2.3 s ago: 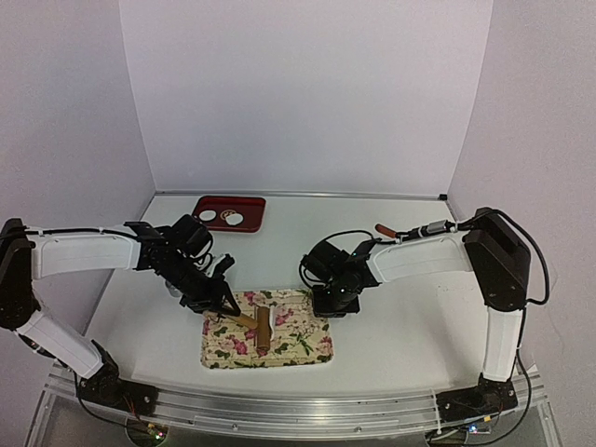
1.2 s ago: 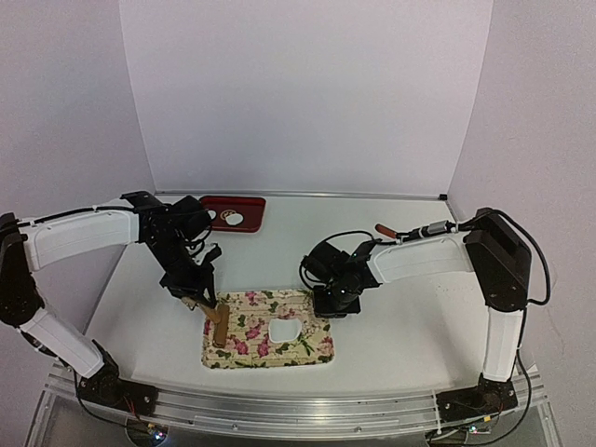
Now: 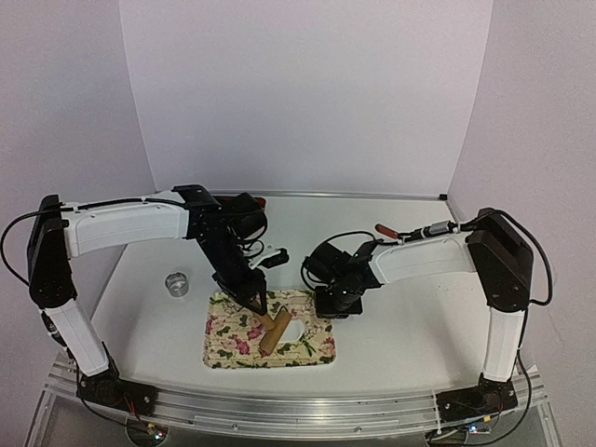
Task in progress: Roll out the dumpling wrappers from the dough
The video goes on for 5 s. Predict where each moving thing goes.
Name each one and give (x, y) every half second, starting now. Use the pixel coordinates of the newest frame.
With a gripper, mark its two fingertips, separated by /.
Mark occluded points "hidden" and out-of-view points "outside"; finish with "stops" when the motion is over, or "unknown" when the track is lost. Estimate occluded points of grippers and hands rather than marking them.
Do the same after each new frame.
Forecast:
wooden double-ended roller: (263, 321) (268, 325) (266, 323) (258, 318) (245, 313) (235, 307) (229, 294) (227, 278) (230, 289) (231, 300) (236, 302)
flattened white dough: (288, 331) (288, 330) (288, 328) (284, 324) (274, 316) (260, 308) (252, 307) (249, 308) (249, 309) (250, 309) (253, 311)
floral tray: (269, 329) (269, 328) (269, 327) (269, 326) (270, 326) (275, 322) (278, 324) stops
left gripper: (265, 312)/(258, 314) (267, 315)/(259, 317) (265, 313)/(257, 314) (257, 308)/(250, 310) (245, 302)/(238, 304) (237, 296)/(230, 298) (232, 284)/(225, 287) (229, 268)/(222, 271) (235, 280)/(227, 282) (236, 291)/(228, 293) (238, 291)/(230, 294)
right gripper: (318, 313)/(318, 318) (318, 313)/(318, 318) (319, 313)/(319, 317) (319, 312)/(319, 317) (321, 313)/(321, 317) (326, 309)/(326, 313) stops

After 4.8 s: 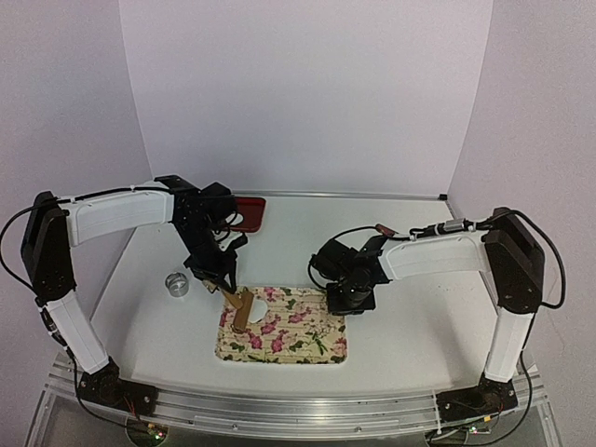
wooden double-ended roller: (233, 301) (240, 303) (248, 306) (254, 309) (251, 297) (238, 286) (234, 291) (235, 295) (236, 296) (239, 297) (245, 298)
flattened white dough: (252, 310) (254, 311) (255, 312) (255, 312) (256, 311) (258, 310) (258, 310) (258, 310) (259, 310) (262, 310) (269, 310)
left gripper: (236, 291)/(228, 293) (241, 292)/(233, 295) (247, 296)/(240, 299) (253, 299)/(246, 302) (253, 288)/(245, 291) (242, 277)/(235, 280) (237, 282)/(229, 285) (234, 285)/(227, 288) (235, 286)/(228, 289) (237, 286)/(230, 289) (244, 287)/(237, 291)

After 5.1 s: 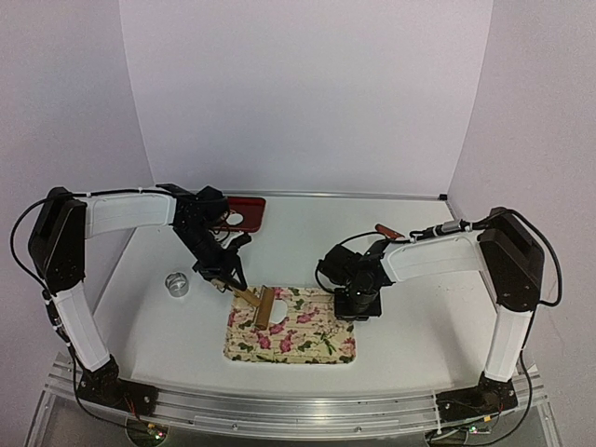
wooden double-ended roller: (248, 298) (261, 299) (282, 304) (284, 305) (273, 303) (262, 301) (255, 300) (250, 300) (244, 299) (239, 299) (231, 299)
flattened white dough: (272, 310) (285, 311) (293, 313) (291, 313) (286, 312) (281, 311) (279, 311) (278, 310) (276, 310) stops
left gripper: (247, 288)/(239, 291) (259, 289)/(252, 293) (279, 294)/(272, 298) (281, 295)/(274, 298) (271, 293)/(264, 296) (262, 290)/(254, 293) (254, 289)/(247, 292) (248, 289)/(241, 292) (242, 289)/(235, 292) (238, 289)/(231, 292) (229, 288)/(222, 292)

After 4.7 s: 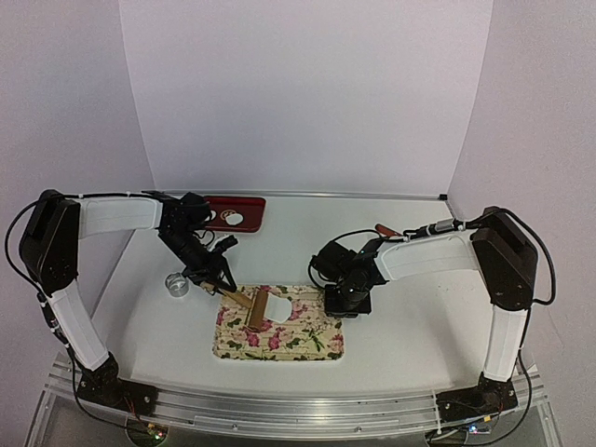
wooden double-ended roller: (237, 299) (228, 299) (217, 296) (234, 296) (247, 296) (252, 297) (259, 298) (266, 299) (272, 299) (280, 300) (290, 302)
flattened white dough: (275, 308) (273, 307) (273, 307) (273, 307) (274, 308) (277, 308) (282, 308) (289, 309) (295, 309) (303, 309) (311, 309)
left gripper: (237, 289)/(229, 292) (225, 288)/(219, 291) (218, 283)/(210, 287) (234, 284)/(227, 287) (246, 284)/(238, 288) (251, 286)/(243, 289) (257, 287)/(250, 291) (263, 289)/(256, 292) (269, 289)/(263, 292) (277, 290)/(270, 293) (285, 291)/(279, 294)

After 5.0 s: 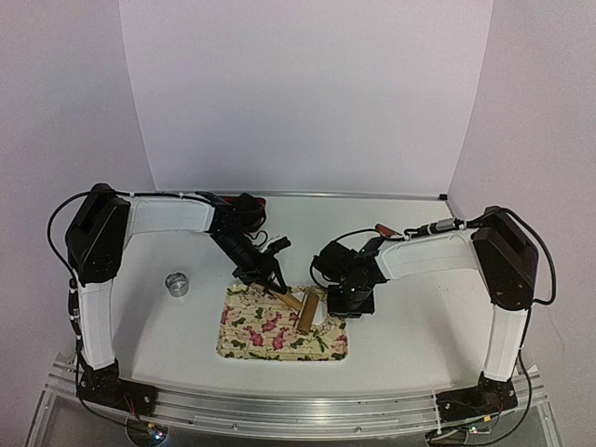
wooden double-ended roller: (291, 302) (298, 303) (306, 304) (310, 305) (306, 305) (292, 303) (278, 302) (264, 298) (253, 274) (252, 236) (237, 247)
left gripper: (286, 291)/(279, 294) (294, 291)/(288, 295) (302, 294)/(296, 298) (307, 295)/(301, 299) (303, 295)/(297, 299) (289, 294)/(283, 298) (274, 292)/(268, 296) (261, 287)/(254, 291) (253, 263)/(246, 267) (250, 224)/(244, 229) (233, 235)/(227, 240)
right gripper: (330, 311)/(330, 316) (330, 311)/(330, 316) (330, 311)/(330, 316) (330, 311)/(330, 316) (329, 311)/(329, 316) (328, 311)/(328, 316) (328, 311)/(328, 316) (328, 312)/(328, 316) (330, 310)/(330, 315) (336, 299)/(336, 306) (338, 289)/(338, 296)

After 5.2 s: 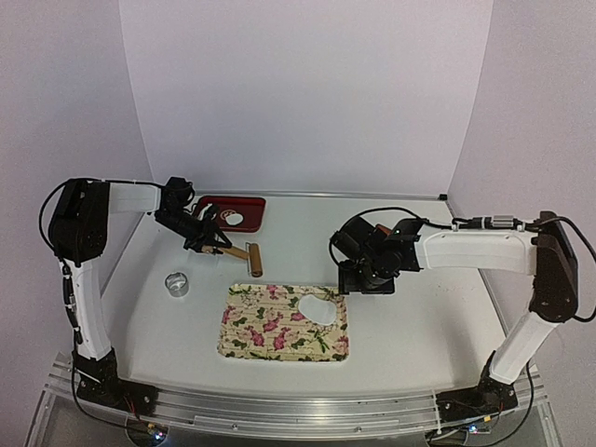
metal ring cutter: (177, 284) (177, 284) (177, 284) (177, 284) (177, 283) (178, 281) (203, 284) (246, 298) (278, 313) stops
left gripper: (232, 244)/(226, 249) (230, 245)/(224, 249) (221, 249)/(202, 256) (194, 253)/(166, 262) (178, 281)/(155, 291) (177, 281)/(169, 287) (201, 283)/(198, 289) (244, 296)/(241, 302) (275, 310)/(271, 316) stops
right gripper: (339, 288)/(339, 295) (339, 287)/(339, 294) (339, 287)/(339, 294) (339, 287)/(339, 294) (343, 287)/(343, 294) (342, 286)/(342, 293) (307, 283)/(307, 289) (277, 287)/(277, 292) (277, 295)/(277, 300) stops

